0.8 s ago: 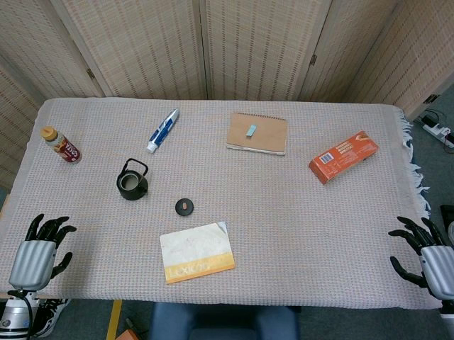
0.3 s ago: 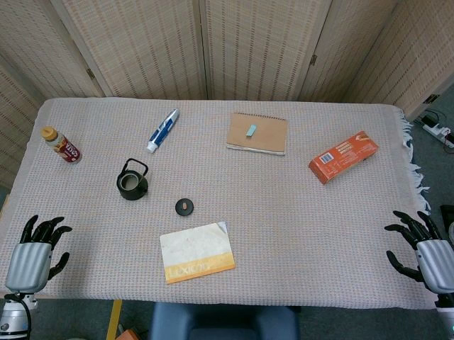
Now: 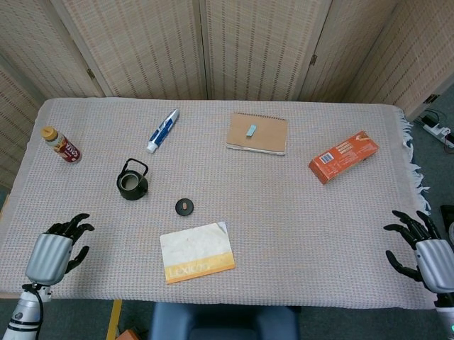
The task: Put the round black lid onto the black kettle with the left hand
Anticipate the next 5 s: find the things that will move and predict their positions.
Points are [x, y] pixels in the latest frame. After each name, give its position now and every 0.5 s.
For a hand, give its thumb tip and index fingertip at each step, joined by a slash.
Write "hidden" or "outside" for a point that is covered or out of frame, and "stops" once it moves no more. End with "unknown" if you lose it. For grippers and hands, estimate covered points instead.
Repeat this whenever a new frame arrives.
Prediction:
round black lid: [184, 207] [184, 207] [184, 207] [184, 207] [184, 207] [184, 207] [175, 202] [142, 186] [132, 181] stops
left robot hand: [87, 246]/[94, 229] [143, 240]/[161, 217] [175, 222]/[192, 201] [180, 217]/[196, 197] [181, 215]/[192, 200] [181, 213]/[190, 202] [172, 207]/[181, 196] [140, 191]/[148, 180] [130, 187]/[138, 175] [127, 186]/[135, 174] [128, 188]/[138, 170]
right robot hand: [387, 251]/[384, 227] [389, 249]/[386, 226] [393, 251]/[390, 227] [396, 251]/[393, 227] [397, 251]/[394, 227] [398, 251]/[396, 228] stops

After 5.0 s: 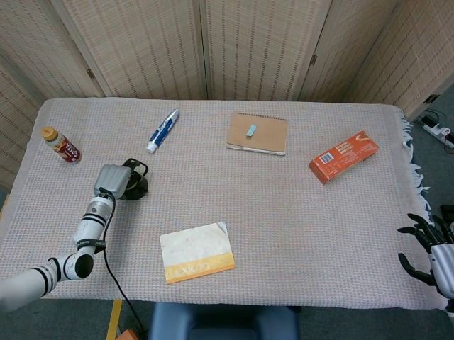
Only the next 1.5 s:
left robot hand: [128, 188]/[138, 170] [122, 201]/[128, 177] [122, 210]/[129, 184] [117, 206]/[124, 179]

